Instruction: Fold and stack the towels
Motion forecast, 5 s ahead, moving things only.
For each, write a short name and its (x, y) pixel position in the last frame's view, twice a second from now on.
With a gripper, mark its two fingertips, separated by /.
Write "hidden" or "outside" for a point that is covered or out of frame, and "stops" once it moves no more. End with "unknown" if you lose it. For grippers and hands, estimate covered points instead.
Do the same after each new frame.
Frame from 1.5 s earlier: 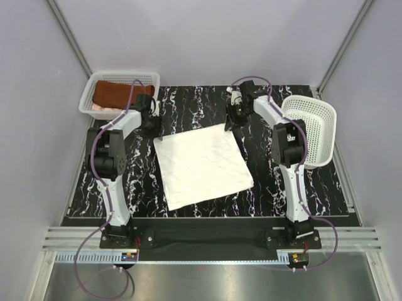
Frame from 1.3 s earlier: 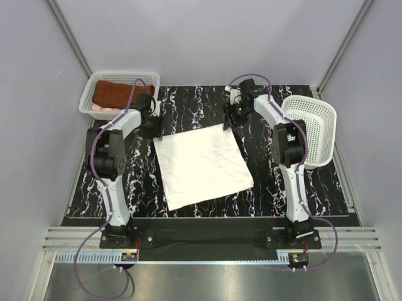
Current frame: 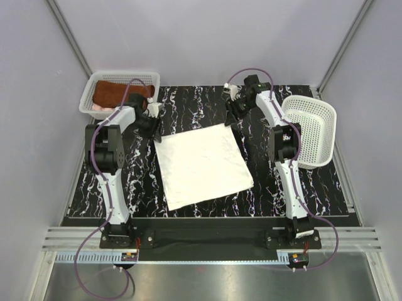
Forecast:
white towel: (202, 166) (204, 164) (207, 163) (209, 134) (213, 105) (217, 146) (215, 170) (214, 153) stops
robot's left gripper: (154, 140)/(161, 141) (160, 140)/(160, 140) (166, 137)/(166, 137) (166, 118)/(166, 118) (160, 92)/(160, 92) (162, 125)/(162, 125) (173, 143)/(173, 143) (167, 114)/(176, 114) (169, 150)/(180, 149) (167, 179)/(176, 178) (163, 178)/(171, 177)
robot's right gripper: (225, 126)/(229, 123) (226, 124)/(229, 123) (232, 123)/(232, 123) (243, 100)/(243, 100) (264, 72)/(264, 72) (274, 113)/(274, 113) (248, 130)/(248, 130) (243, 101)/(249, 102) (246, 141)/(251, 142) (248, 163)/(252, 164) (252, 167)/(256, 168)

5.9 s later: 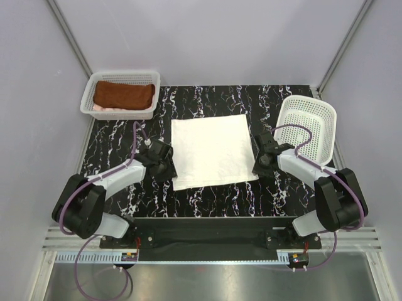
white towel: (213, 152) (213, 152) (213, 152) (208, 155) (208, 156) (208, 155) (207, 155) (206, 148) (206, 149) (202, 154) (200, 156)
robot's left gripper: (168, 178)/(176, 176) (172, 177)/(172, 177) (174, 171)/(174, 171) (173, 189)/(173, 189) (174, 184)/(174, 184) (174, 184)/(174, 184) (176, 183)/(176, 183) (165, 173)/(165, 173) (163, 168)/(163, 168) (163, 183)/(163, 183) (166, 186)/(166, 186)
robot's right gripper: (255, 174)/(259, 175) (256, 174)/(258, 175) (258, 174)/(258, 174) (257, 173)/(257, 173) (255, 170)/(257, 170) (253, 172)/(257, 173) (254, 175)/(254, 175) (247, 175)/(247, 175) (246, 161)/(246, 161) (247, 169)/(247, 169) (247, 173)/(247, 173)

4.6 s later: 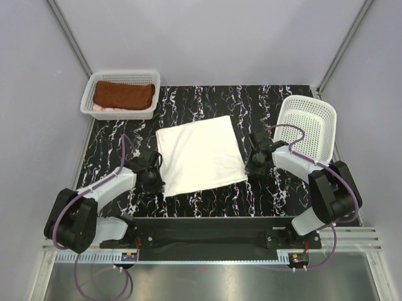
robot's right gripper: (247, 173)/(247, 173) (248, 173)/(248, 173) (240, 166)/(248, 169) (197, 169)/(201, 167) (179, 184)/(183, 181) (179, 189)/(181, 188) (177, 188)/(178, 188) (177, 189)/(182, 188) (223, 160)/(234, 163) (240, 176)/(250, 179) (241, 179)/(242, 179)

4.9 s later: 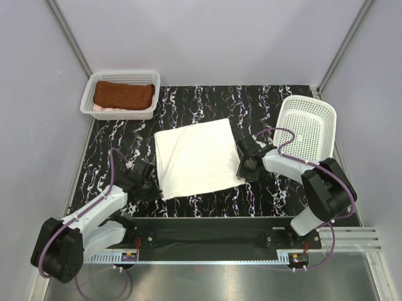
white towel: (199, 159) (202, 161) (222, 175) (222, 176) (222, 176) (223, 176) (223, 175) (223, 174) (222, 176) (213, 120) (240, 121)
robot's left gripper: (161, 196)/(161, 196) (162, 170)/(162, 170) (169, 169)/(169, 169) (172, 166)/(172, 166) (169, 164)/(169, 164) (170, 162)/(170, 162) (171, 164)/(171, 164) (170, 179)/(170, 179) (171, 175)/(171, 175) (171, 97)/(171, 97) (165, 105)/(165, 105)
robot's right gripper: (240, 178)/(246, 180) (246, 166)/(246, 166) (255, 151)/(255, 151) (249, 157)/(255, 159) (246, 150)/(258, 154) (241, 149)/(252, 154) (239, 149)/(250, 153) (232, 150)/(243, 152) (238, 154)/(238, 154) (251, 81)/(251, 81) (296, 97)/(296, 97)

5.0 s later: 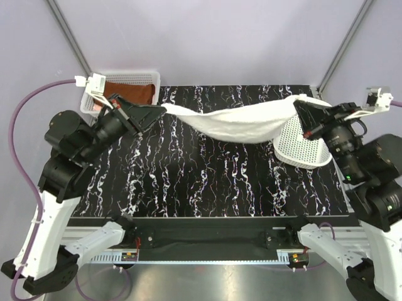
white towel: (242, 122) (225, 146) (217, 132) (206, 121) (205, 123) (204, 125) (202, 132) (199, 136) stops
robot's left gripper: (165, 106)/(165, 106) (154, 92)/(154, 92) (162, 55)/(162, 55) (170, 60)/(170, 60) (176, 94)/(176, 94) (171, 119)/(171, 119) (165, 149)/(165, 149) (163, 159)/(163, 159) (163, 159)/(163, 159) (162, 152)/(162, 152) (159, 126)/(159, 126)
robot's right gripper: (296, 99)/(296, 99) (310, 90)/(310, 90) (254, 45)/(254, 45) (245, 60)/(245, 60) (242, 93)/(242, 93) (242, 119)/(242, 119) (242, 134)/(249, 137) (240, 140)/(248, 145) (237, 151)/(239, 152) (237, 147)/(242, 149) (234, 119)/(234, 119)

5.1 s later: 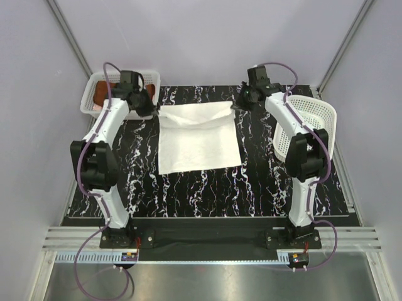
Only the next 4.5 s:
white towel: (199, 137) (197, 126) (198, 137) (198, 140) (197, 144) (196, 145) (195, 150) (194, 152) stops
robot's left gripper: (157, 113)/(157, 113) (149, 84)/(149, 84) (159, 142)/(159, 142) (159, 155)/(159, 155) (159, 158)/(159, 158) (159, 179)/(159, 179) (160, 175)/(160, 175) (162, 193)/(162, 193) (162, 189)/(162, 189) (157, 189)/(157, 188)
robot's right gripper: (233, 108)/(233, 108) (229, 78)/(229, 78) (233, 126)/(233, 126) (236, 143)/(236, 143) (234, 142)/(234, 142) (238, 162)/(238, 162) (238, 162)/(238, 162) (238, 162)/(238, 162) (240, 159)/(240, 159) (241, 170)/(241, 170)

